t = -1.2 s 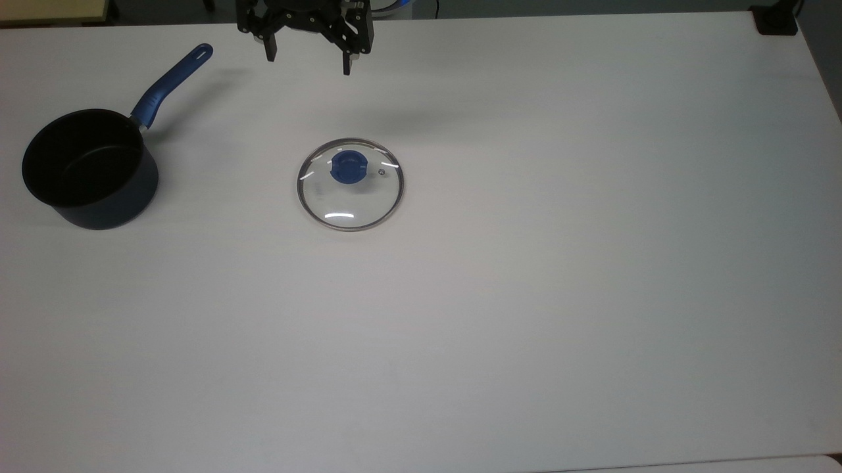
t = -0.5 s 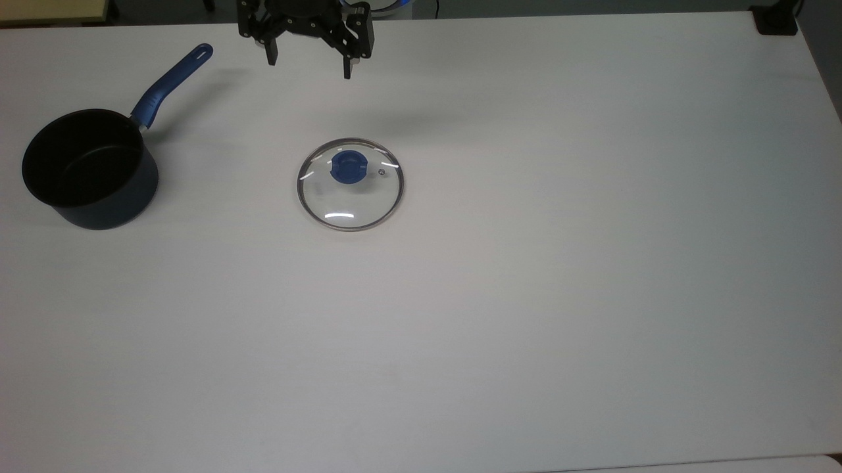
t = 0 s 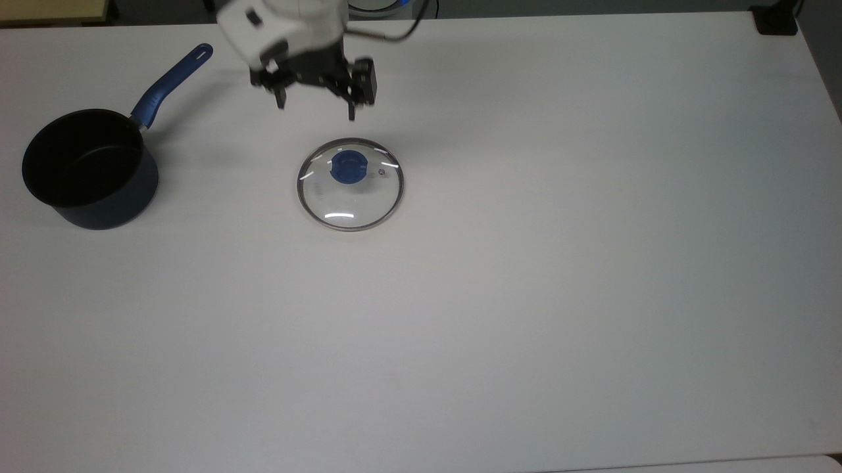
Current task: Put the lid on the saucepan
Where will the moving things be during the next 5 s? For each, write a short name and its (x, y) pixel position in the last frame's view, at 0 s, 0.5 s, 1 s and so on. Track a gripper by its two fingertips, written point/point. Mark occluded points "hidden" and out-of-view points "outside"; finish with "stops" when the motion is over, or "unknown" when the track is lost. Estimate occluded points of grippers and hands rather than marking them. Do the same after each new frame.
glass lid with blue knob: (350, 184) (350, 184) (349, 184) (351, 185) (319, 177) (224, 159) (117, 149) (80, 153) stops
gripper: (286, 102)/(349, 112) (311, 151)/(368, 156) (319, 165)/(369, 164) (332, 170)/(374, 168) (327, 168)/(363, 167) (198, 134)/(242, 139) (77, 119)/(121, 124) (53, 126)/(96, 129) (54, 135)/(97, 139) (52, 134)/(98, 138) (45, 127)/(111, 136)

